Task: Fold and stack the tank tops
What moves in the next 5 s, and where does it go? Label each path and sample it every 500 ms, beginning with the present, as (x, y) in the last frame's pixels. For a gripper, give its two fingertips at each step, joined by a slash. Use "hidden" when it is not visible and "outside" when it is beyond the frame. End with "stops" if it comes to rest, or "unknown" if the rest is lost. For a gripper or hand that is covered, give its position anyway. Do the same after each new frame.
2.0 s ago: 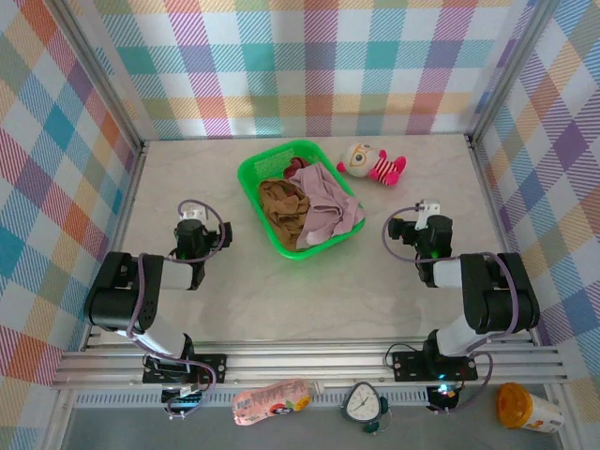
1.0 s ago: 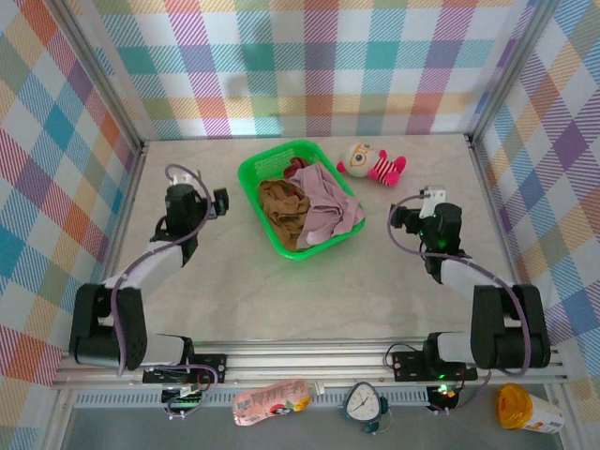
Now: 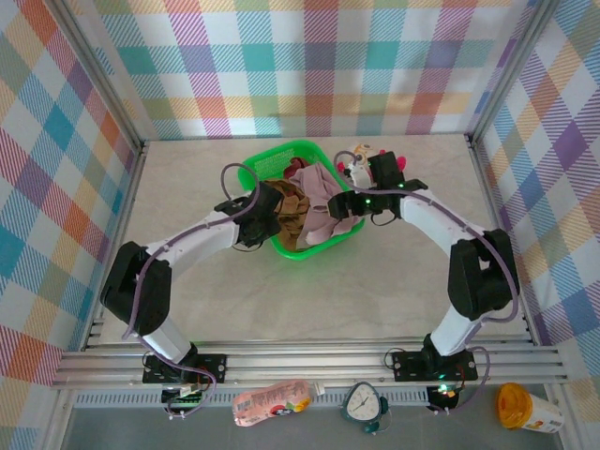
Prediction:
green plastic basket: (300, 198) (296, 198) (277, 193) (230, 180) (194, 170) (194, 158) stops
pink tank top: (326, 205) (322, 205) (318, 194) (320, 180) (328, 211) (307, 231) (299, 247) stops
brown tank top: (285, 212) (282, 212) (266, 207) (227, 196) (199, 184) (200, 169) stops
dark red tank top: (311, 188) (308, 188) (290, 183) (245, 173) (209, 163) (205, 151) stops
robot's left gripper: (255, 234)/(269, 226) (262, 228)/(265, 227) (254, 226)/(257, 225) (201, 211)/(204, 209) (187, 203)/(189, 200) (206, 194)/(211, 182) (212, 203)/(232, 182) (239, 269)/(260, 255) (254, 266)/(266, 257) (256, 262)/(265, 256) (264, 251)/(275, 244)
robot's right gripper: (331, 208)/(349, 204) (325, 216)/(335, 214) (327, 194)/(328, 194) (339, 136)/(340, 136) (342, 146)/(343, 146) (305, 195)/(306, 195) (283, 241)/(292, 239) (316, 274)/(330, 268) (313, 269)/(324, 261) (316, 263)/(319, 262) (320, 259)/(321, 258)

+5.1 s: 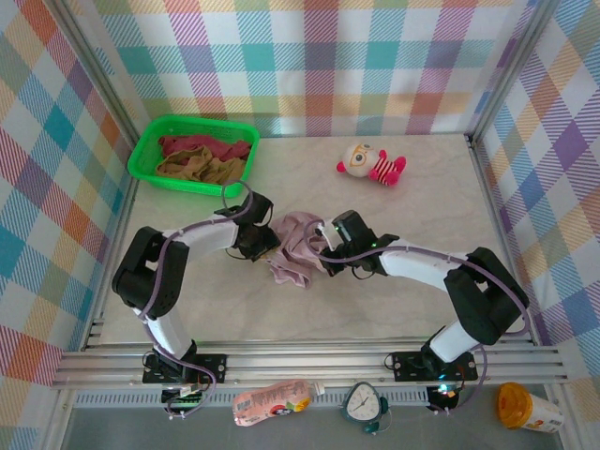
pink tank top: (299, 247) (302, 247) (307, 213) (308, 204) (314, 179) (322, 183) (325, 247) (325, 247) (325, 250) (323, 258) (323, 258)
robot's left gripper: (264, 253)/(275, 246) (275, 248)/(275, 248) (252, 199)/(252, 199) (227, 170)/(227, 170) (256, 131)/(256, 131) (254, 199)/(254, 199) (275, 266)/(281, 263) (267, 213)/(285, 209) (269, 234)/(284, 232) (307, 289)/(323, 284) (288, 255)/(304, 246)
robot's right gripper: (322, 258)/(323, 257) (327, 255)/(328, 255) (363, 203)/(363, 202) (381, 161)/(382, 161) (367, 120)/(368, 120) (377, 198)/(377, 198) (379, 255)/(381, 255) (372, 252)/(384, 254) (361, 266)/(372, 269) (344, 228)/(353, 228) (336, 221)/(349, 222)

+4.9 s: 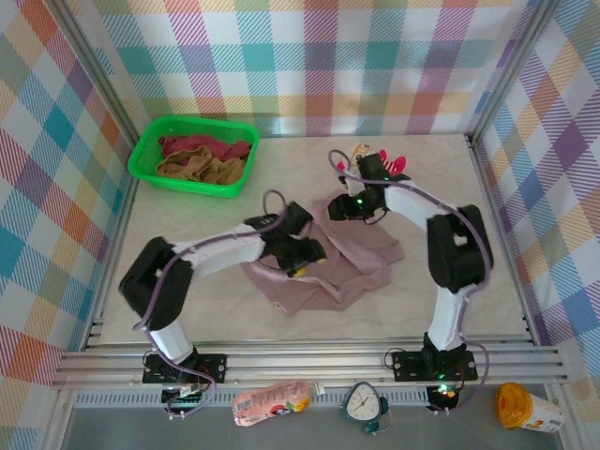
pink tank top: (323, 258) (321, 259) (328, 252) (329, 250) (329, 250) (328, 250) (321, 250) (318, 250) (311, 232) (305, 216) (301, 205)
robot's left gripper: (304, 269)/(320, 260) (264, 257)/(280, 251) (306, 282)/(322, 274) (262, 283)/(278, 275) (255, 295)/(265, 291) (261, 277)/(261, 277) (239, 252)/(239, 252) (236, 263)/(237, 263) (227, 234)/(227, 234) (186, 166)/(186, 166) (207, 93)/(207, 93)
robot's right gripper: (331, 216)/(343, 215) (333, 267)/(348, 268) (328, 225)/(340, 224) (338, 238)/(352, 236) (359, 285)/(375, 287) (369, 296)/(382, 298) (370, 302)/(381, 303) (363, 319)/(374, 319) (367, 280)/(368, 280) (395, 179)/(396, 179) (384, 79)/(384, 79)

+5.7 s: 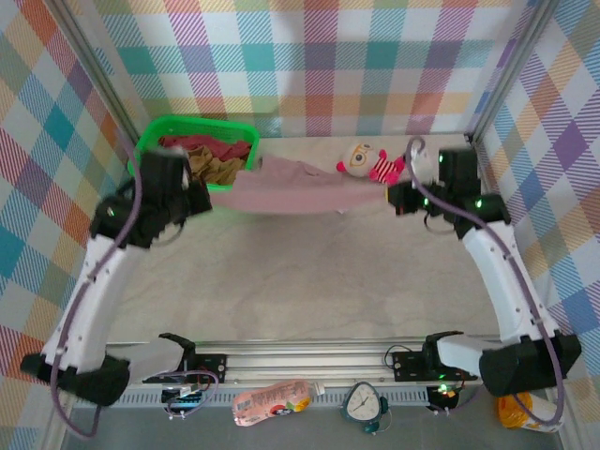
pink tank top: (295, 189) (294, 203) (301, 195) (299, 146) (299, 180) (306, 237) (311, 244) (319, 253) (325, 260) stops
robot's left gripper: (202, 194)/(202, 194) (195, 238)/(195, 238) (184, 144)/(184, 144) (196, 79)/(196, 79) (204, 213)/(204, 213) (240, 285)/(240, 285) (246, 302)/(246, 302) (246, 316)/(246, 315) (244, 327)/(258, 322) (262, 277)/(279, 273) (271, 272)/(288, 269)
robot's right gripper: (388, 191)/(389, 191) (395, 224)/(396, 224) (398, 114)/(398, 114) (392, 63)/(392, 63) (389, 181)/(390, 181) (390, 252)/(391, 252) (399, 280)/(399, 281) (415, 302)/(416, 303) (416, 300)/(430, 308) (376, 269)/(390, 278) (369, 252)/(383, 259)

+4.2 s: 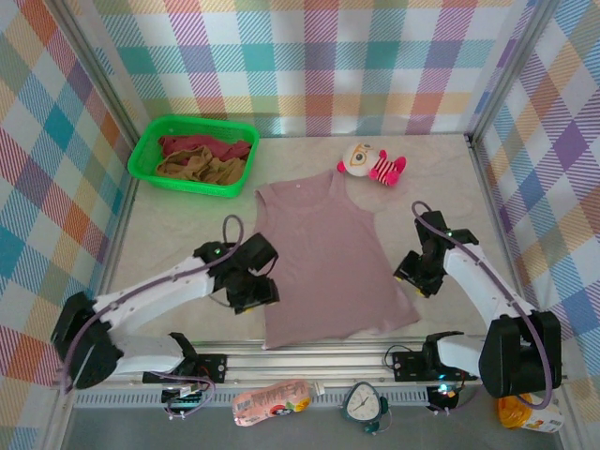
pink tank top: (325, 262) (325, 262) (329, 257) (331, 254) (328, 260) (316, 267) (307, 264) stops
robot's left gripper: (253, 307)/(271, 301) (266, 275)/(283, 272) (277, 250)/(297, 249) (269, 223)/(286, 222) (260, 246)/(277, 245) (245, 282)/(264, 276) (248, 265)/(269, 259) (275, 202)/(294, 200) (281, 192)/(296, 194) (280, 201)/(292, 202) (287, 200)/(291, 200)
robot's right gripper: (400, 279)/(415, 289) (372, 267)/(386, 276) (368, 239)/(383, 246) (372, 249)/(388, 259) (377, 257)/(395, 268) (361, 230)/(378, 238) (357, 220)/(375, 224) (383, 212)/(398, 213) (383, 205)/(397, 208) (382, 205)/(393, 208) (383, 205)/(389, 206)

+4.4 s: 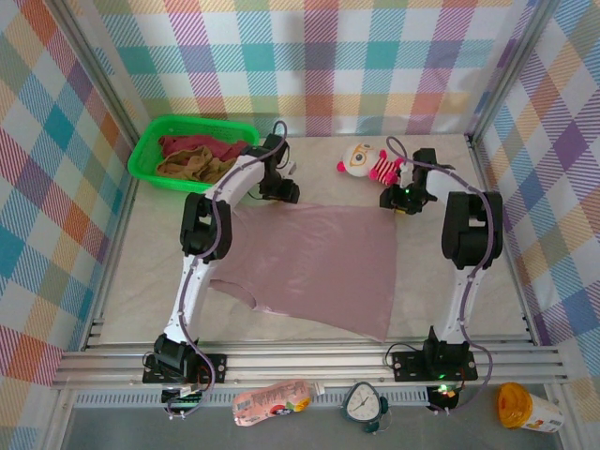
robot's left gripper: (279, 199)/(292, 201) (285, 200)/(292, 201) (288, 197)/(289, 197) (290, 197)/(291, 198) (286, 200)/(287, 200) (280, 219)/(282, 219) (276, 232)/(281, 233) (269, 232)/(282, 234) (278, 223)/(295, 224) (276, 237)/(288, 238) (276, 241)/(285, 241)
robot's right gripper: (382, 206)/(394, 209) (382, 204)/(391, 207) (386, 208)/(387, 208) (385, 207)/(385, 207) (383, 217)/(384, 217) (383, 232)/(383, 232) (382, 245)/(384, 246) (385, 254)/(391, 255) (369, 256)/(380, 251) (372, 267)/(380, 259) (384, 261)/(385, 260)

